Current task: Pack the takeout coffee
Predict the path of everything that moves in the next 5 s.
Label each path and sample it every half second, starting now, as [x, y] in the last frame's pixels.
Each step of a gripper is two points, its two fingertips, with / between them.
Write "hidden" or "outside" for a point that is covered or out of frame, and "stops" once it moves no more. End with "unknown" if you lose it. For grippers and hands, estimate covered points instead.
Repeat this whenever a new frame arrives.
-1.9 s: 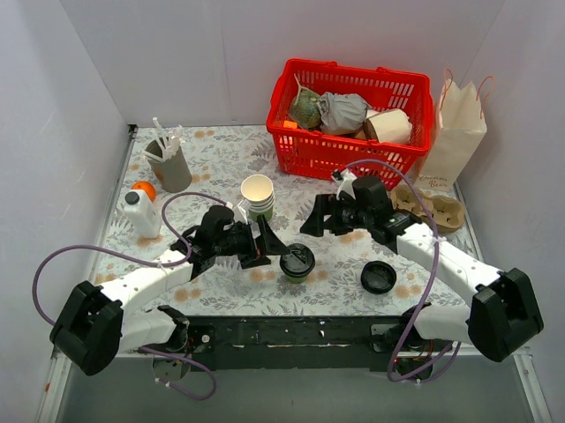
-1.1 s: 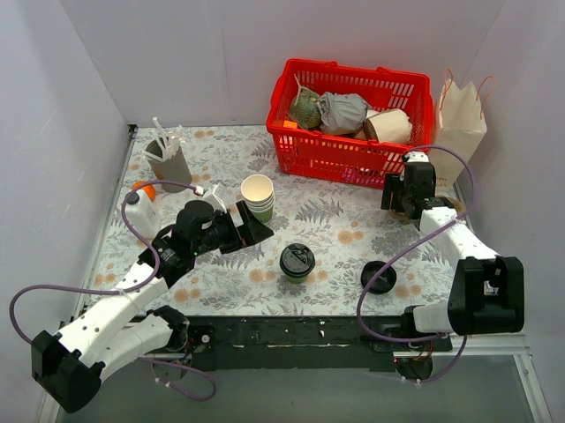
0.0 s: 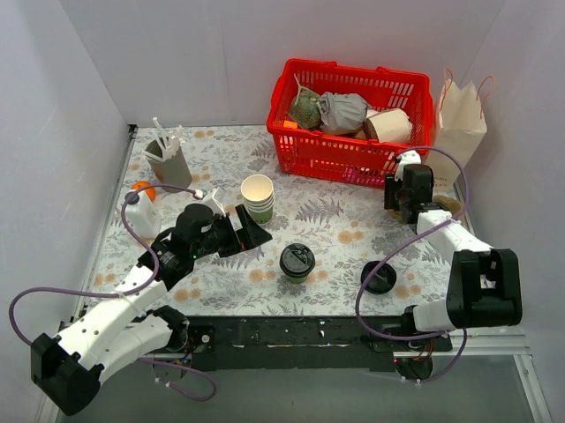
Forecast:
coffee cup with black lid: [298, 263] [298, 263] [298, 263] [298, 263] [298, 263] [298, 263] [296, 265] [286, 275] [277, 284] [272, 290] [272, 290]
cardboard cup carrier: [427, 208] [427, 208] [428, 207] [429, 206] [427, 202] [425, 204] [412, 198] [358, 218] [334, 227] stops
robot's left gripper: [248, 243]/[271, 235] [247, 244]/[270, 236] [246, 244]/[268, 236] [245, 244]/[268, 237] [246, 245]/[269, 238] [246, 245]/[269, 238] [247, 247]/[269, 239] [238, 252]/[261, 242] [237, 250]/[261, 240] [241, 247]/[265, 237] [243, 247]/[267, 238]
robot's right gripper: [388, 197]/[402, 196] [387, 198]/[399, 196] [389, 203]/[399, 201] [395, 202]/[395, 202] [394, 197]/[394, 197] [393, 198]/[393, 198] [367, 191]/[367, 191] [309, 224]/[309, 224] [315, 185]/[343, 172] [450, 117]/[482, 129] [457, 125]/[477, 145]

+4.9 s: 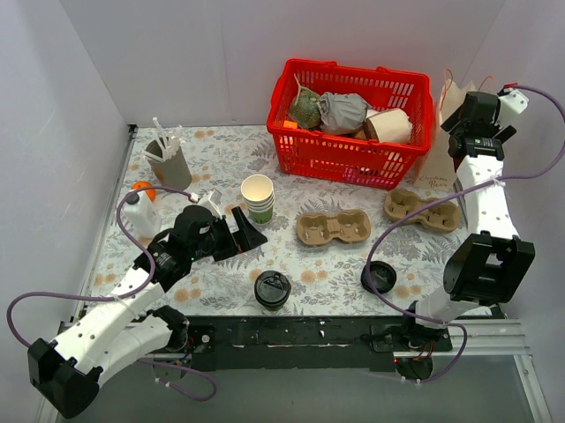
paper bag with orange handles: [453, 136] [455, 132] [458, 128] [462, 119] [446, 88] [354, 94] [235, 166] [193, 214] [195, 213] stops
robot's left gripper: [242, 247]/[266, 238] [244, 246]/[268, 238] [246, 245]/[270, 237] [248, 245]/[271, 237] [242, 235]/[266, 227] [216, 212]/[244, 204] [165, 201]/[197, 187] [118, 212]/[148, 194] [156, 212]/[191, 199] [145, 213]/[179, 195] [146, 206]/[180, 185]
robot's right gripper: [458, 125]/[480, 145] [458, 125]/[473, 147] [466, 142]/[466, 142] [475, 124]/[475, 124] [474, 68]/[474, 68] [400, 34]/[400, 34] [245, 126]/[245, 126] [212, 183]/[212, 183] [217, 188]/[217, 188] [222, 171]/[231, 165] [265, 174]/[288, 161]

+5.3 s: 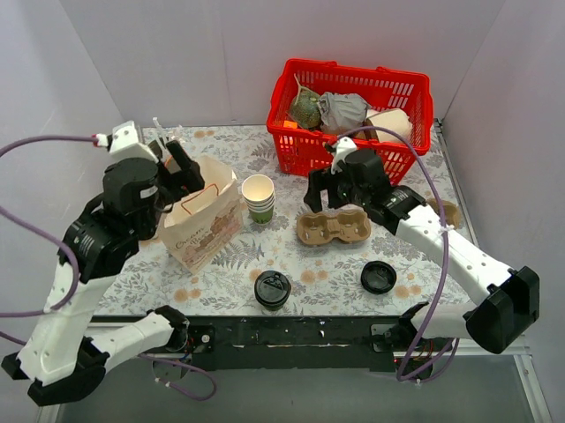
paper bag with orange handles: [199, 211] [198, 211] [197, 211] [201, 212] [207, 213] [211, 208] [211, 203] [214, 203] stops
cardboard cup carrier: [334, 227] [334, 227] [334, 227] [334, 227] [335, 226] [336, 223] [336, 217] [327, 199] [294, 174] [243, 179] [233, 195]
robot's left gripper: [159, 177]/[197, 163] [157, 157]/[198, 152] [156, 154]/[186, 149] [182, 162]/[183, 161] [214, 169]/[215, 169] [224, 160]/[225, 160] [232, 158]/[233, 157] [204, 153]/[205, 152] [198, 158]/[199, 157] [204, 161]/[205, 160] [209, 163]/[210, 163]
robot's right gripper: [305, 197]/[330, 188] [317, 221]/[343, 214] [320, 228]/[343, 222] [324, 229]/[341, 225] [329, 227]/[342, 224] [330, 223]/[342, 220] [333, 217]/[345, 215] [326, 203]/[337, 199] [301, 166]/[307, 155] [247, 185]/[244, 173] [236, 196]/[233, 188]

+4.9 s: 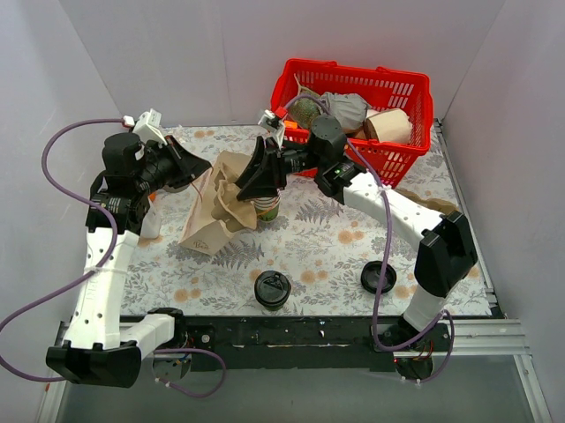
stack of green paper cups: [265, 196] [265, 196] [266, 196] [266, 196] [267, 196] [270, 194] [277, 187] [285, 200] [294, 218] [309, 238] [313, 246]
paper bag with orange handles: [216, 204] [223, 207] [216, 200] [208, 196] [214, 214] [227, 221] [234, 209] [237, 206] [240, 204] stops
cardboard cup carrier: [233, 196] [235, 190] [237, 189] [237, 190] [245, 200] [246, 213] [243, 217] stops
robot's left gripper: [208, 163]/[209, 162] [215, 166]/[216, 165] [217, 167]/[218, 167] [220, 168]/[221, 168] [225, 166]/[226, 166] [232, 170]/[232, 170] [235, 177]/[235, 176] [236, 182]/[236, 182] [236, 183]/[236, 183] [237, 179]/[237, 179] [235, 176]/[235, 175]
robot's right gripper: [236, 195]/[233, 187] [234, 187]/[233, 177] [240, 190]/[242, 180] [240, 188]/[244, 180] [249, 204]/[248, 191] [248, 223]/[246, 209] [244, 216]/[246, 202] [244, 208]/[248, 195] [237, 205]/[242, 192] [237, 212]/[241, 199] [239, 211]/[244, 199]

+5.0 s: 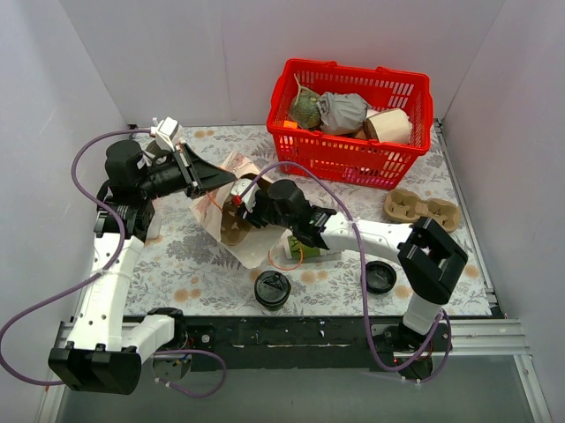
stack of green paper cups: [313, 246] [316, 251] [318, 258] [317, 265] [316, 270] [316, 270] [316, 267] [316, 267] [315, 269] [321, 256] [333, 218]
paper bag with orange handles: [241, 209] [245, 205] [238, 198] [239, 207] [240, 215] [242, 217] [243, 188] [243, 182] stops
robot's left gripper: [235, 176]/[236, 175] [236, 179]/[236, 179] [237, 179]/[237, 178] [237, 178]/[237, 177] [237, 177]/[237, 176] [236, 174]/[239, 169] [194, 143]/[217, 126] [167, 164]/[195, 145] [182, 185]/[207, 167] [188, 188]/[212, 170] [189, 187]/[213, 169]
robot's right gripper: [239, 211]/[244, 199] [242, 201]/[249, 190] [240, 200]/[247, 188] [237, 205]/[249, 185] [241, 221]/[247, 201] [243, 227]/[251, 206] [265, 173]/[290, 152] [329, 247]/[354, 241] [329, 273]/[351, 273] [326, 268]/[332, 266] [331, 226]/[331, 226]

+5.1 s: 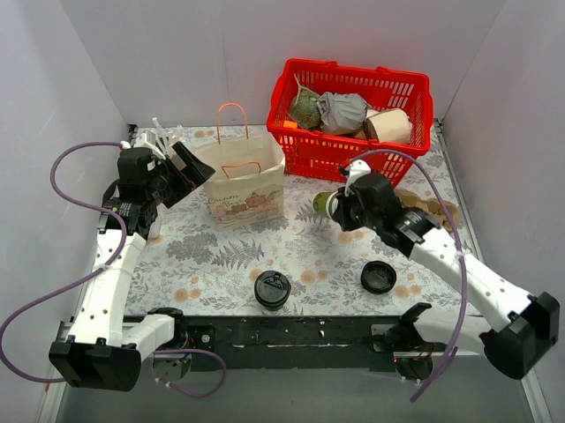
stack of green paper cups: [336, 206] [354, 197] [358, 193] [360, 189] stops
paper bag with orange handles: [243, 182] [243, 182] [243, 182] [244, 182] [253, 184] [267, 191] [265, 182] [267, 193] stops
robot's left gripper: [189, 187]/[212, 169] [188, 188]/[212, 170] [190, 189]/[214, 170] [201, 175]/[207, 171] [216, 173]/[217, 173] [228, 168]/[229, 168] [232, 165]/[233, 165] [232, 170]/[233, 169] [232, 170]/[233, 170] [235, 172]/[236, 171] [238, 173]/[238, 173]
robot's right gripper: [335, 216]/[335, 216] [348, 211]/[348, 211] [339, 196]/[355, 181] [322, 164]/[340, 145] [264, 157]/[265, 156] [261, 190]/[261, 189] [267, 187]/[267, 184] [263, 186]/[265, 181] [273, 196]/[274, 195] [274, 219]/[274, 219] [281, 217]/[281, 217]

